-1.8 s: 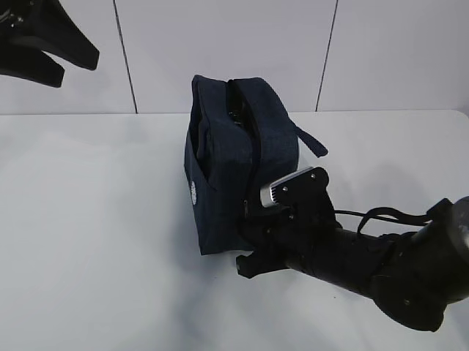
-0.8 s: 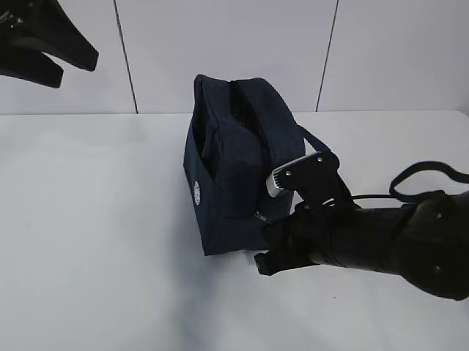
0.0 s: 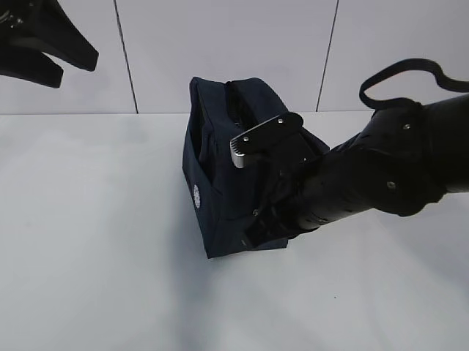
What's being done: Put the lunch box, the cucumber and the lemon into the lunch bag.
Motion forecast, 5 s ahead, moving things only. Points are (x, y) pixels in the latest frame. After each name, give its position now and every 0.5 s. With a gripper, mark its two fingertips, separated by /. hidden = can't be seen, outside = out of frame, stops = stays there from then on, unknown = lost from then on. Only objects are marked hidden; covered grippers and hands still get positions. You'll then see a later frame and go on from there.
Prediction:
navy fabric lunch bag: (238, 167) (238, 167) (239, 164) (236, 191) (228, 201) (216, 203) (208, 203) stops
robot's left gripper: (64, 78)/(94, 64) (66, 81)/(95, 67) (65, 83)/(93, 70) (62, 97)/(89, 87) (64, 122)/(86, 118) (86, 139)/(104, 139) (111, 138)/(125, 139) (129, 155)/(141, 158) (144, 166)/(156, 168) (152, 161)/(159, 162) (152, 167)/(157, 168)
robot's right gripper: (267, 218)/(268, 218) (270, 218)/(270, 218) (271, 184)/(271, 183) (238, 182)/(239, 182) (227, 183)/(227, 183) (193, 173)/(193, 172) (180, 137)/(181, 137) (194, 125)/(194, 125) (187, 125)/(188, 125) stops

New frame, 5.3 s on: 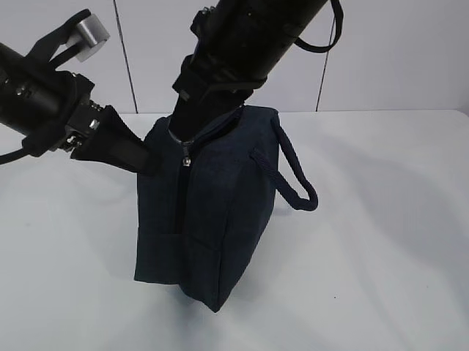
navy fabric lunch bag: (207, 200) (207, 201) (206, 200) (206, 198) (205, 195) (203, 196) (199, 202) (196, 205) (192, 209) (189, 213) (187, 216)
robot's left gripper: (152, 167)/(157, 168) (153, 168)/(155, 168) (154, 168)/(154, 168) (154, 168)/(154, 168) (155, 167)/(155, 167) (154, 168)/(154, 169) (147, 176)/(147, 176) (140, 185)/(140, 185) (131, 194)/(131, 194) (123, 200)/(123, 200) (120, 215)/(120, 215)
robot's right gripper: (184, 126)/(185, 126) (185, 127)/(186, 126) (186, 115)/(186, 115) (188, 113)/(189, 113) (193, 88)/(193, 88) (205, 81)/(205, 80) (212, 106)/(213, 106) (232, 97)/(233, 97) (237, 95)/(238, 95) (244, 107)/(244, 107) (237, 152)/(237, 152)

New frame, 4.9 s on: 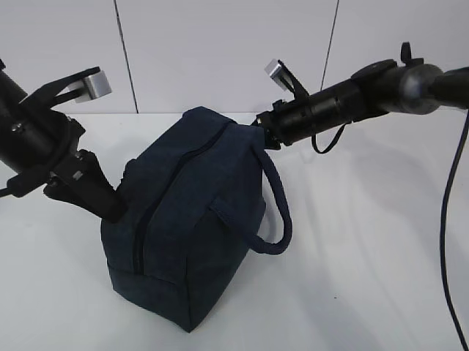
robot's left gripper: (120, 215)/(120, 215) (120, 215)/(120, 215) (120, 213)/(125, 215) (101, 188)/(116, 192) (43, 149)/(67, 154) outside/(11, 110) outside outside outside stops
robot's right gripper: (238, 146)/(238, 146) (235, 144)/(235, 144) (232, 93)/(246, 94) (255, 59)/(274, 58) (284, 49)/(313, 44) (310, 58)/(346, 54) (399, 72)/(442, 61) outside outside stops

